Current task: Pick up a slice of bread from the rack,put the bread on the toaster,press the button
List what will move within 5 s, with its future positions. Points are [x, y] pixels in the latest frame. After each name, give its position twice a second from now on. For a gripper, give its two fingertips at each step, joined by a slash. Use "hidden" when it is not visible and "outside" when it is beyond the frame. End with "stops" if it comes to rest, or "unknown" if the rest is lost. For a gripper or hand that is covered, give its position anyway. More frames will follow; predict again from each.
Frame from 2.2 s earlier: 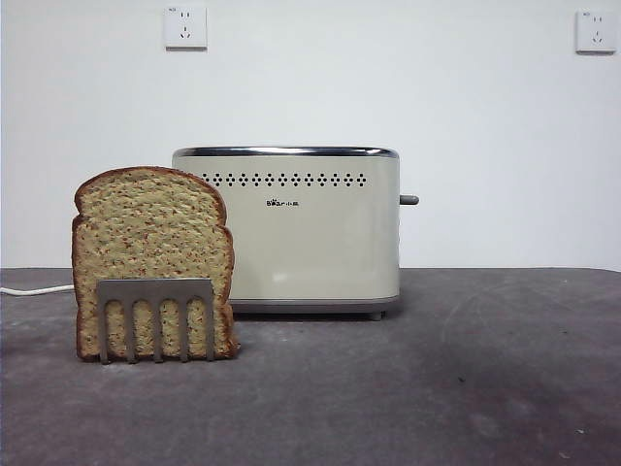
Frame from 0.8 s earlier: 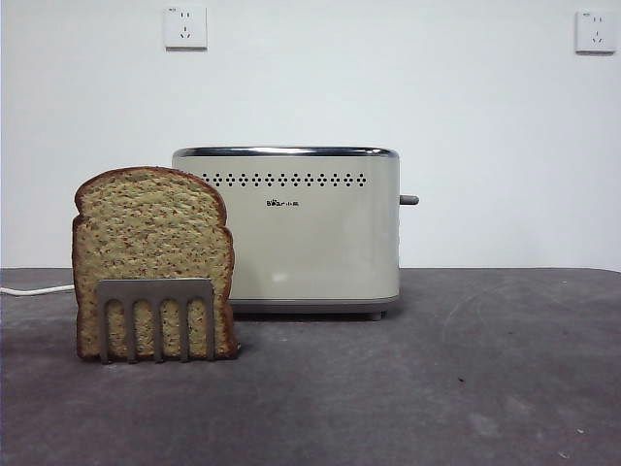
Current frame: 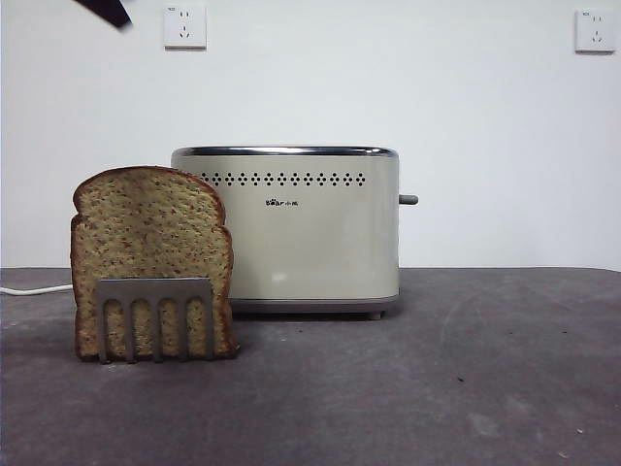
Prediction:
slice of bread: [153, 265] [153, 265] [153, 260] [178, 119] [261, 16] [278, 92] [280, 138] [281, 162] [281, 162] [281, 162] [281, 177]
gray toaster lever: [409, 200] [409, 200] [409, 200] [409, 200] [409, 200] [409, 200] [410, 202] [410, 203] [410, 203] [410, 203] [410, 217]
left gripper: [123, 26]/[130, 19] [154, 206]/[167, 190] [158, 201]/[163, 193] [162, 76]/[166, 70] outside [273, 61]/[276, 56] [283, 98]/[286, 93] outside outside outside outside
right gripper: outside outside outside outside outside outside outside outside [422, 153]/[425, 150] [412, 187]/[415, 184] [407, 206]/[409, 203]

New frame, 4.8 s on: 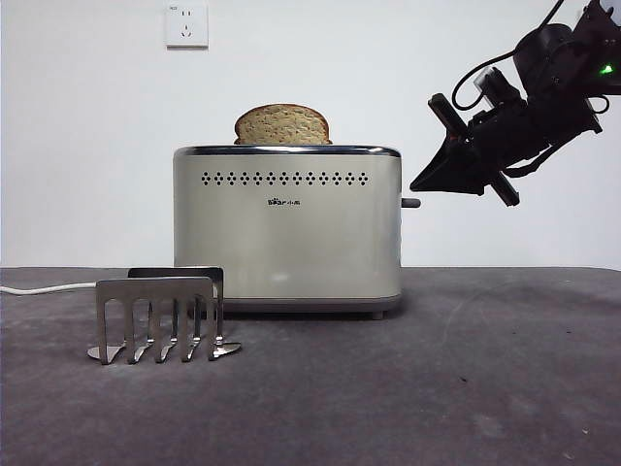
slice of bread: [281, 162] [281, 197] [281, 200] [281, 182] [278, 156] [274, 160] stops
gray toaster lever: [410, 203] [410, 237] [409, 247] [409, 228] [409, 201] stops
right gripper: [410, 188]/[413, 185] [402, 229]/[405, 226] [406, 239]/[408, 236] [412, 197]/[415, 193] [421, 132]/[425, 128] outside outside outside outside outside outside

